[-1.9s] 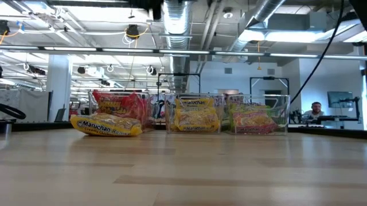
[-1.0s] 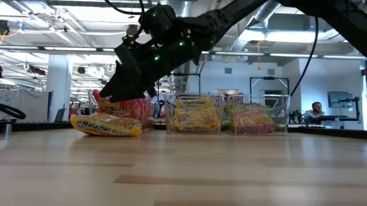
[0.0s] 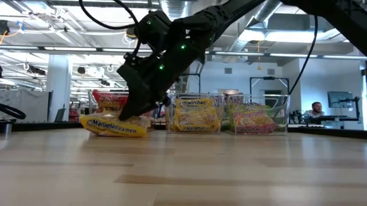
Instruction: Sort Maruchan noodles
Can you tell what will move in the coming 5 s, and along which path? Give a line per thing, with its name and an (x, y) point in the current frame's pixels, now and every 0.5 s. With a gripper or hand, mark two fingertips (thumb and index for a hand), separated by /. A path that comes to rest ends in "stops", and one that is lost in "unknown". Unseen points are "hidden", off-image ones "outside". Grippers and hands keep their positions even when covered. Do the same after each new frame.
yellow creamy chicken ramen packet: (115, 125) (107, 124) (123, 99) (157, 72) (186, 75) (193, 94) (194, 109) (193, 113) stops
robot's right gripper: (129, 134)/(132, 134) (121, 122)/(122, 122) (130, 87)/(130, 87) (158, 61)/(158, 61) (197, 59)/(197, 59) (200, 78)/(200, 78) (189, 96)/(189, 95) (194, 105)/(194, 104) (198, 95)/(198, 94) (195, 56)/(198, 60) (203, 9)/(206, 16)

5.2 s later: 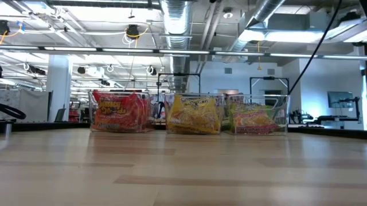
green and pink lime chili shrimp ramen packet: hidden hidden hidden hidden hidden hidden hidden (5, 130) (46, 116) (75, 117) (98, 116)
robot's left gripper: outside (33, 18)/outside outside outside outside outside outside outside (43, 83)/(43, 83) (89, 88)/(89, 88) (103, 90)/(103, 90)
robot's right gripper: outside/(212, 4) outside/(222, 1) outside outside outside outside outside outside outside outside outside

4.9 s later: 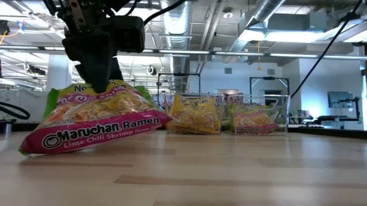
green and pink lime chili shrimp ramen packet: (95, 117) (111, 109) (132, 94) (134, 96) (143, 92) (153, 89) (162, 86) (161, 87) (178, 101) (211, 82) (236, 66)
robot's left gripper: (102, 89)/(102, 89) (111, 83)/(111, 83) (128, 70)/(128, 70) (129, 72)/(129, 72) (133, 74)/(133, 74) (149, 68)/(149, 68) (163, 70)/(163, 70) (165, 68)/(164, 67) (170, 50)/(167, 40) (184, 19)/(182, 11) (184, 30)/(185, 23)
robot's right gripper: outside outside (243, 28)/(251, 43) (190, 55)/(198, 69) (179, 60)/(190, 78) (173, 56)/(185, 77) (176, 59)/(184, 74) (179, 66)/(180, 68) (190, 76)/(190, 76) (216, 60)/(216, 60) (240, 42)/(240, 43)

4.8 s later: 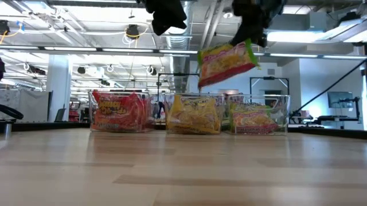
green and pink lime chili shrimp ramen packet: (227, 63) (249, 71) (253, 89) (253, 104) (254, 114) stops
robot's left gripper: (185, 25)/(185, 19) (184, 33)/(185, 27) (185, 36)/(186, 31) (184, 37)/(186, 32) (183, 38)/(185, 33) (164, 15)/(165, 9) outside (110, 23)/(106, 15) (102, 56)/(100, 50) (101, 70)/(99, 65) (101, 82)/(101, 77)
robot's right gripper: (231, 45)/(231, 45) (251, 53)/(250, 53) (253, 71)/(252, 71) (248, 88)/(248, 88) (258, 95)/(257, 97) (255, 80)/(255, 84) (237, 33)/(237, 40) outside/(247, 6) outside outside outside

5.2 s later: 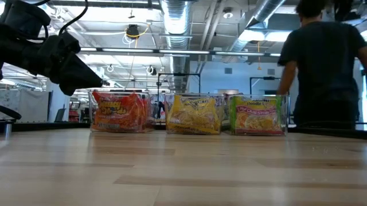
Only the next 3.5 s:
hand on the right: outside (352, 117)/(355, 121) (341, 116)/(343, 120) (331, 118)/(334, 121) outside outside outside outside
robot's right gripper: outside (295, 38)/(292, 47) (287, 69)/(285, 74) stops

